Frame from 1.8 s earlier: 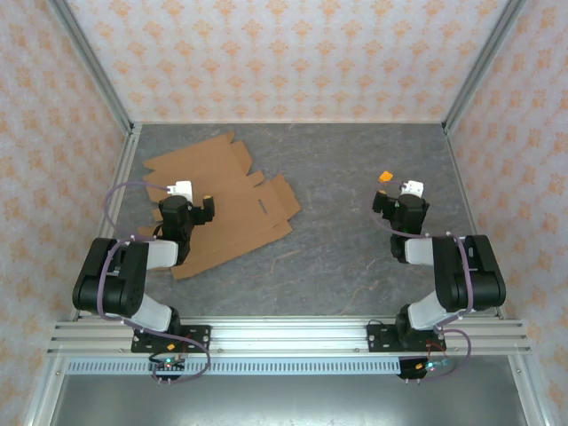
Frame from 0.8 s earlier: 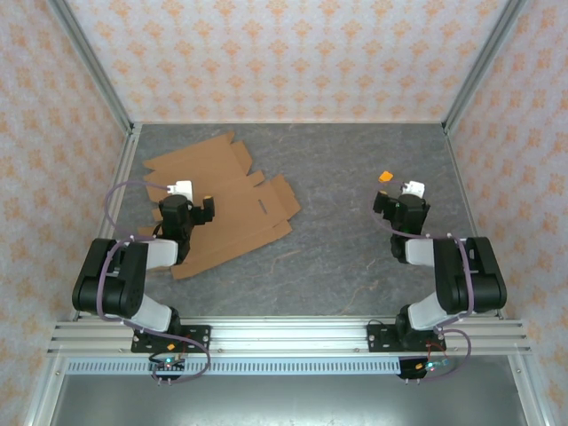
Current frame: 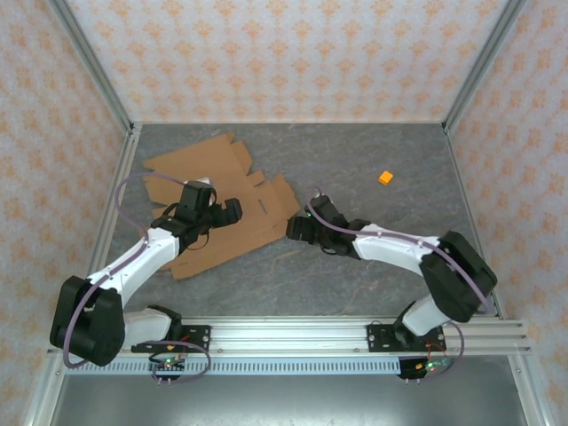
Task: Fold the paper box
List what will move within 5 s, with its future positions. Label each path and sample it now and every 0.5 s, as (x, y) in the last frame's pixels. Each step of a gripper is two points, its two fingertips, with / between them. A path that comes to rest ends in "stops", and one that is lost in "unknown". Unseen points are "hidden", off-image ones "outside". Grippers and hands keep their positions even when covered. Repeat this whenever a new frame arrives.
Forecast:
brown cardboard box blank: (217, 206) (213, 203) (234, 186) (252, 174) (245, 173) (239, 180) (267, 196) (278, 197) (284, 197) (297, 193) (306, 192)
robot's left gripper: (206, 214)/(235, 207) (204, 219)/(232, 213) (234, 226)/(262, 231) (270, 214)/(283, 226) (280, 210)/(281, 211) (284, 168)/(285, 168) (300, 157)/(302, 156) (303, 152)/(304, 151) (303, 156)/(306, 154) (296, 155)/(307, 146) (217, 135)/(242, 132)
robot's right gripper: (293, 227)/(315, 231) (285, 227)/(290, 229) (313, 202)/(313, 202) (325, 191)/(325, 191) (323, 182)/(333, 186) (341, 179)/(358, 184) (313, 187)/(335, 182) (318, 188)/(331, 181) (320, 180)/(326, 177) (334, 177)/(334, 177) (351, 171)/(351, 171)

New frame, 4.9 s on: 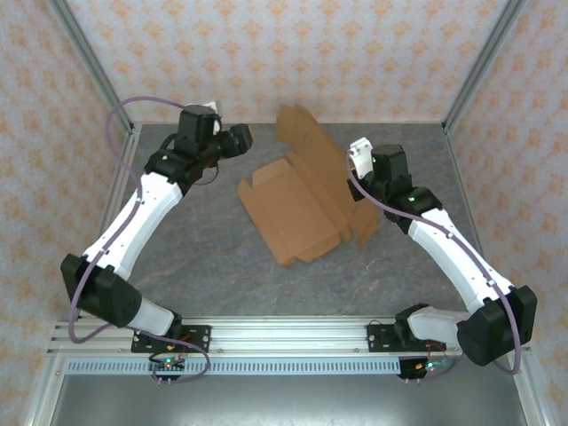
brown cardboard box blank: (307, 191) (300, 197) (298, 200) (298, 201) (304, 201) (306, 198) (305, 194) (305, 194) (306, 193) (306, 191) (301, 187)
robot's left gripper: (222, 140)/(246, 134) (240, 132)/(259, 148) (265, 113)/(273, 137) (284, 129)/(284, 142) (285, 135)/(285, 136) (285, 132)/(285, 132) (281, 127)/(281, 128) (282, 129)/(281, 130) (280, 119)/(279, 133) (241, 123)/(258, 135) (267, 183)/(281, 180)
robot's right gripper: (354, 170)/(354, 170) (337, 166)/(337, 166) (334, 160)/(334, 160) (334, 160)/(334, 160) (335, 159)/(336, 158) (324, 155)/(331, 142) (322, 149)/(325, 142) (322, 149)/(324, 146) (324, 146)/(324, 146) (330, 145)/(330, 145) (324, 150)/(324, 150)

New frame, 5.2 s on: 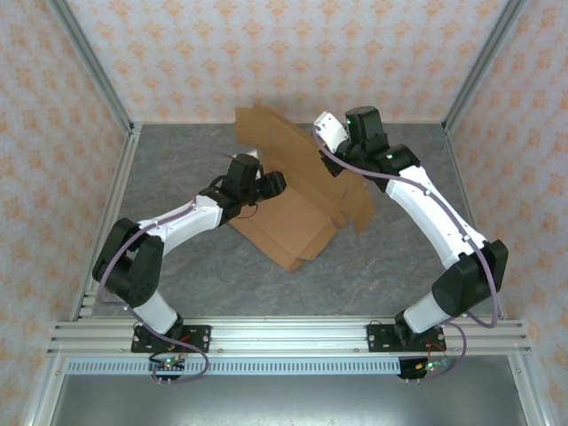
brown cardboard box blank: (299, 186) (289, 180) (289, 182) (290, 183) (290, 185) (291, 186) (290, 191) (292, 199) (299, 207) (299, 212) (295, 213)
robot's left gripper: (269, 185)/(282, 180) (288, 186)/(291, 183) (298, 174)/(298, 174) (299, 180)/(299, 179) (302, 181)/(302, 181) (309, 180)/(309, 179) (306, 186)/(306, 186) (299, 196)/(299, 196) (317, 209)/(317, 209) (307, 202)/(307, 202) (305, 204)/(305, 204)
robot's right gripper: (323, 148)/(323, 148) (322, 142)/(322, 142) (320, 148)/(320, 148) (318, 148)/(318, 148) (316, 152)/(316, 152) (316, 153)/(316, 153) (316, 159)/(316, 159) (308, 162)/(308, 162) (321, 160)/(321, 160) (320, 162)/(320, 162) (316, 163)/(316, 163)

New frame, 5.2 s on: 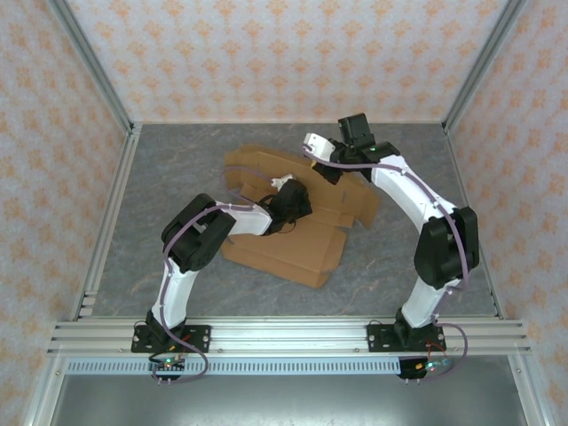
brown cardboard box blank: (294, 214) (290, 215) (288, 216) (290, 214) (292, 212) (289, 213) (288, 217) (294, 203) (296, 199) (296, 195) (296, 189)
robot's left gripper: (305, 203)/(305, 203) (304, 203)/(305, 202) (297, 210)/(302, 208) (292, 209)/(293, 208) (298, 202)/(298, 202) (293, 208)/(294, 207) (288, 214)/(289, 214) (290, 213)/(291, 213) (294, 208)/(295, 207) (260, 195)/(270, 192) (195, 164)/(210, 160)
robot's right gripper: (313, 165)/(313, 165) (311, 168)/(311, 168) (310, 166)/(310, 166) (310, 165)/(310, 165) (310, 166)/(310, 166) (315, 164)/(315, 164) (313, 162)/(313, 162) (313, 154)/(313, 154) (314, 153)/(314, 153) (313, 151)/(313, 151) (315, 145)/(315, 145)

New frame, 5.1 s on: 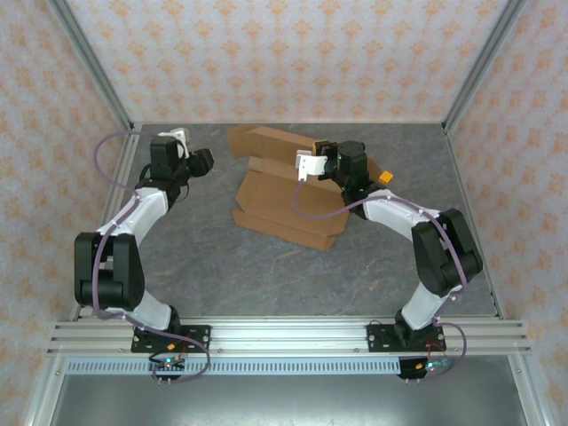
brown cardboard box blank: (296, 187) (297, 188) (297, 188) (296, 188) (293, 192) (291, 205) (290, 209) (289, 208) (288, 203) (288, 196) (287, 191)
robot's left gripper: (193, 159)/(208, 155) (201, 149)/(216, 151) (214, 143)/(227, 151) (229, 150)/(230, 150) (224, 159)/(224, 160) (210, 169)/(220, 172) (227, 149)/(240, 156) (232, 144)/(241, 150) (228, 145)/(238, 151) (236, 149)/(242, 152) (248, 145)/(252, 145)
robot's right gripper: (315, 144)/(315, 144) (312, 149)/(312, 149) (308, 147)/(308, 147) (311, 147)/(311, 147) (308, 143)/(308, 143) (306, 152)/(306, 152) (306, 153)/(306, 153) (303, 150)/(303, 150) (303, 147)/(303, 147) (302, 145)/(302, 145) (301, 139)/(301, 139)

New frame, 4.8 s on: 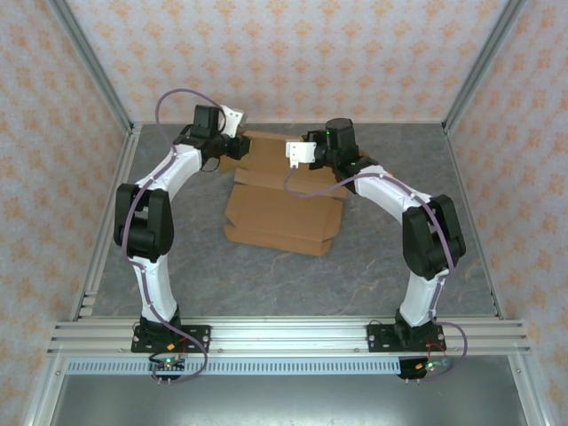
robot's left gripper: (246, 143)/(249, 144) (237, 150)/(249, 152) (224, 176)/(237, 175) (229, 175)/(242, 171) (241, 171)/(248, 169) (245, 171)/(248, 171) (248, 173)/(253, 173) (231, 175)/(244, 175) (194, 170)/(212, 166) (198, 151)/(216, 153) (209, 147)/(223, 154)

